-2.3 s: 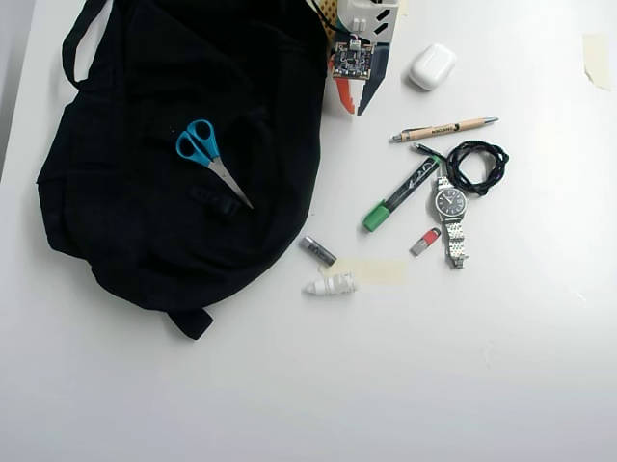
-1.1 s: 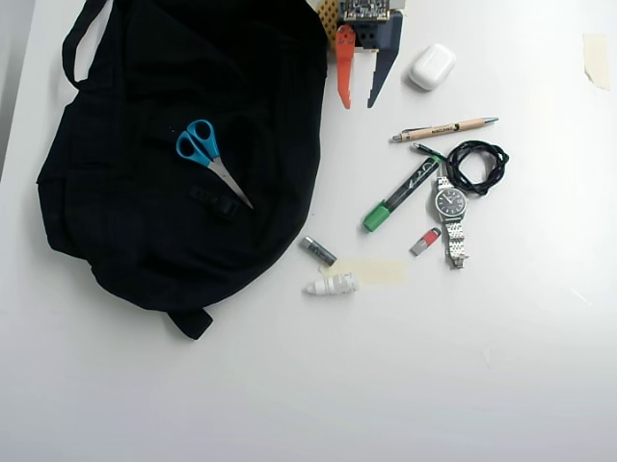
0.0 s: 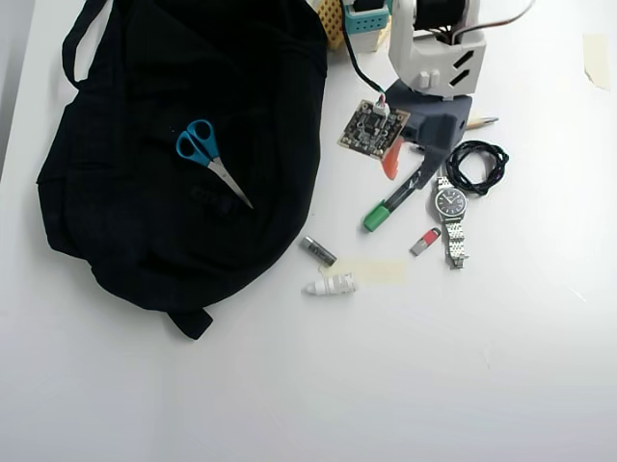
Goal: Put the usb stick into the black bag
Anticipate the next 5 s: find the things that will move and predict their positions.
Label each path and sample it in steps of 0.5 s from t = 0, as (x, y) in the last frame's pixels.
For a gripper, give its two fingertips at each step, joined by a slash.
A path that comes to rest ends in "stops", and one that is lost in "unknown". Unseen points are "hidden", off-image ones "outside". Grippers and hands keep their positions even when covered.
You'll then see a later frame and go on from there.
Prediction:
orange and dark blue gripper: (392, 179)/(417, 189) (420, 199)/(447, 211) (403, 214)/(432, 229) (403, 224)/(436, 238) (405, 235)/(439, 245) (406, 238)/(440, 248) (406, 240)/(441, 249) (409, 240)/(440, 249) (424, 240)/(441, 247) (427, 239)/(447, 247) (431, 239)/(453, 247)

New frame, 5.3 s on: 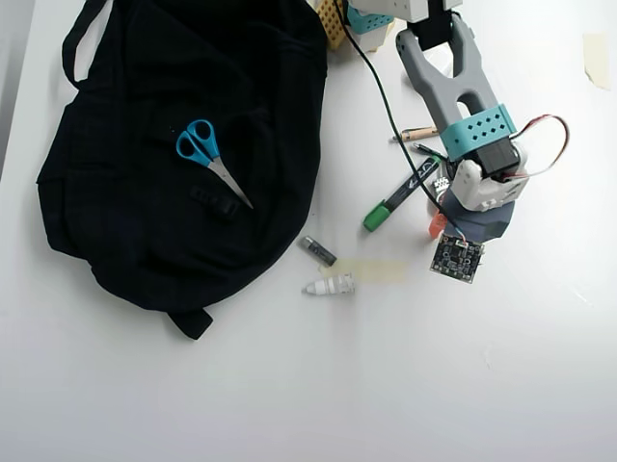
orange and dark blue gripper: (433, 239)/(457, 246) (431, 240)/(455, 246) (432, 243)/(454, 246) (433, 244)/(455, 247) (437, 244)/(457, 247) (444, 242)/(458, 246) (447, 239)/(460, 243) (456, 244)/(475, 244) (458, 241)/(483, 244) stops

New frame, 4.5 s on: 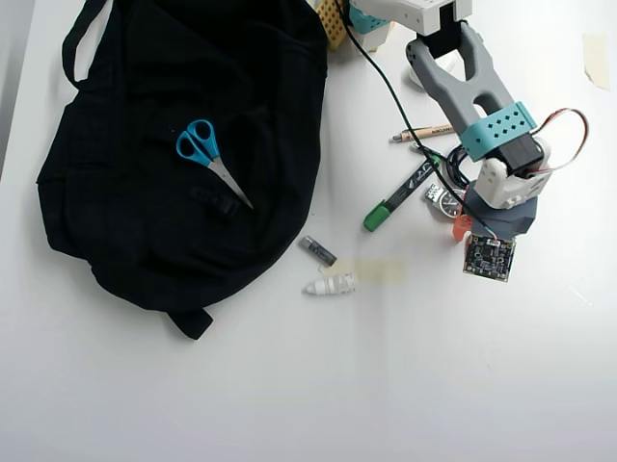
red and black USB stick: hidden hidden hidden (457, 241) hidden (524, 337) stops
orange and dark blue gripper: (458, 241)/(483, 244) (459, 240)/(483, 243) (467, 240)/(480, 243) (448, 230)/(460, 234) (421, 223)/(432, 227) (399, 218)/(408, 221) (400, 218)/(410, 221) (433, 245)/(443, 248) (505, 297)/(513, 299) (532, 315)/(544, 314) (518, 320)/(541, 316)

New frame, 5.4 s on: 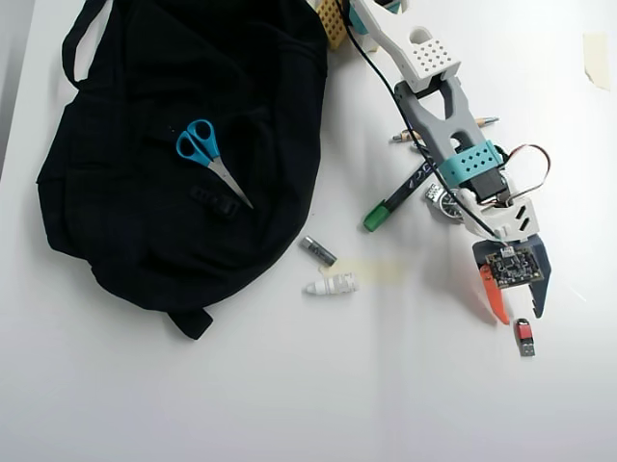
orange and dark blue gripper: (507, 323)/(538, 318) (523, 324)/(550, 314) (504, 331)/(531, 319) (501, 333)/(528, 321) (511, 327)/(537, 315) (511, 327)/(536, 315) (509, 328)/(534, 315) stops

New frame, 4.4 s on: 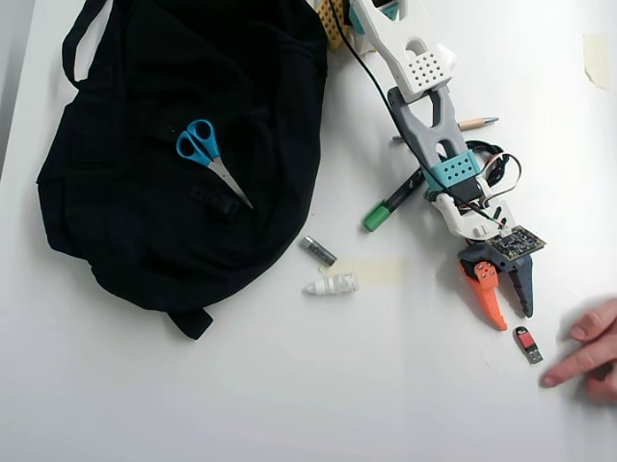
red and black USB stick: (528, 345) (524, 338) (517, 326) (523, 326) (519, 324) (514, 322) (424, 323) (331, 267) (253, 216) (229, 186) (215, 167)
orange and dark blue gripper: (504, 330)/(530, 317) (504, 330)/(530, 317) (504, 330)/(530, 317) (514, 325)/(530, 317) (512, 323)/(526, 316) (506, 321)/(522, 314) (414, 319)/(434, 318) (322, 261)/(341, 266) (243, 201)/(263, 214) (217, 136)/(241, 160) (253, 94)/(278, 117)

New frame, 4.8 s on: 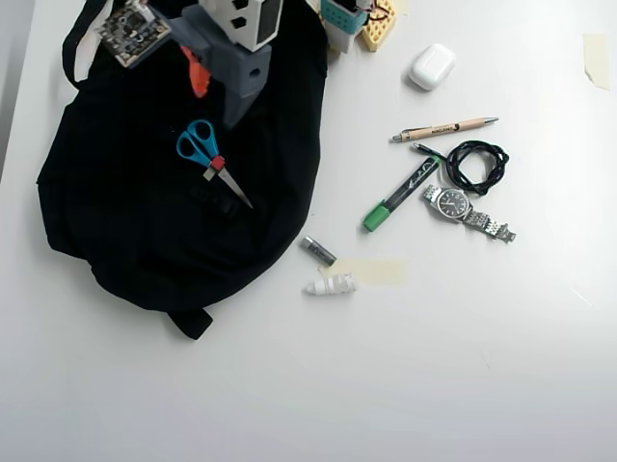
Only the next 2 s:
orange and dark blue gripper: (201, 96)/(228, 128) (332, 91)/(353, 101) (400, 94)/(414, 93) (396, 104)/(404, 104) (395, 105)/(403, 105)

